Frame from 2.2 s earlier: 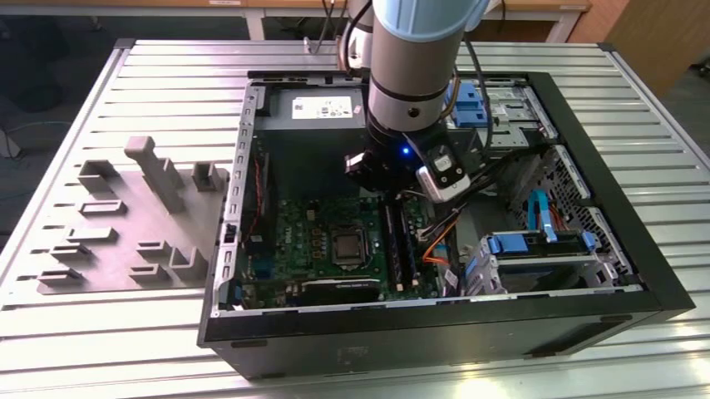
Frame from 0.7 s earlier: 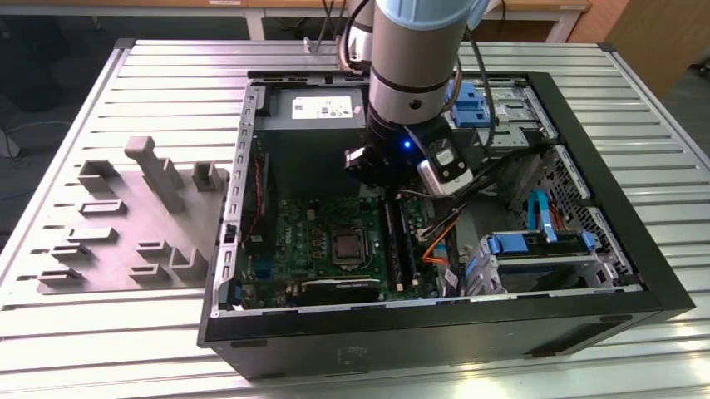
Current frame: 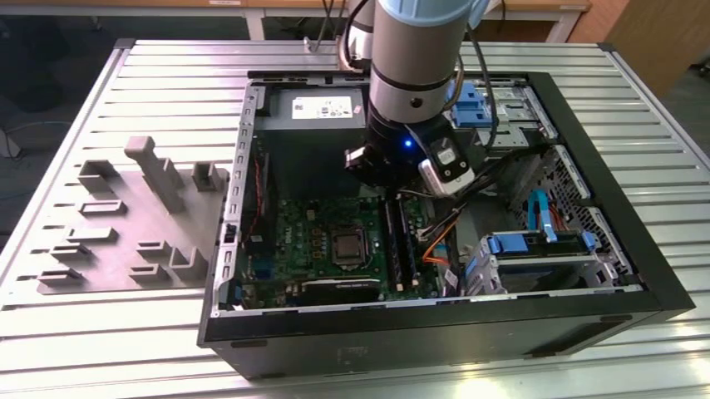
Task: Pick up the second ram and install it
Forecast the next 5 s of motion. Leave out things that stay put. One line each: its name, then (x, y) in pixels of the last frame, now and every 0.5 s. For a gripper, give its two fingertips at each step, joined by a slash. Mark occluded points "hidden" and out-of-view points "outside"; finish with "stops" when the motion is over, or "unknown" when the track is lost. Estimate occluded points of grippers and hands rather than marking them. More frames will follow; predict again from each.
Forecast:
gripper: (390, 198)/(389, 198) (391, 208)/(391, 208) (393, 219)/(393, 219) (395, 229)/(394, 229) (396, 238)/(396, 238) (397, 245)/(397, 245) (397, 247)/(397, 247) (397, 249)/(397, 249) stops

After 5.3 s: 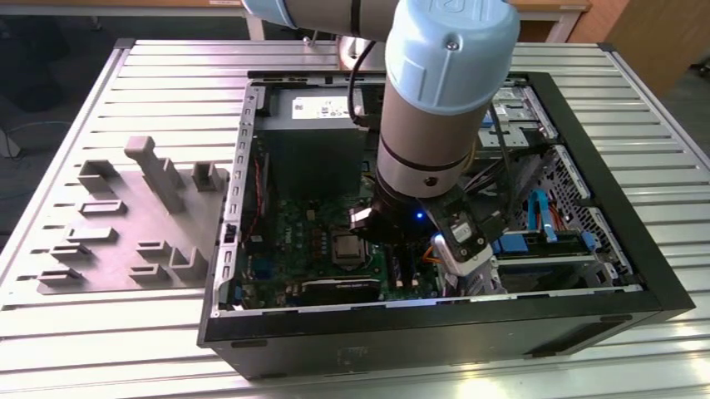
gripper: (396, 253)/(396, 253) (396, 253)/(396, 253) (396, 253)/(396, 253) (396, 253)/(396, 253) (397, 251)/(396, 251) (398, 247)/(397, 247) (398, 247)/(397, 247) (397, 242)/(396, 242) (396, 235)/(395, 235) (395, 231)/(395, 231) (396, 227)/(395, 227)

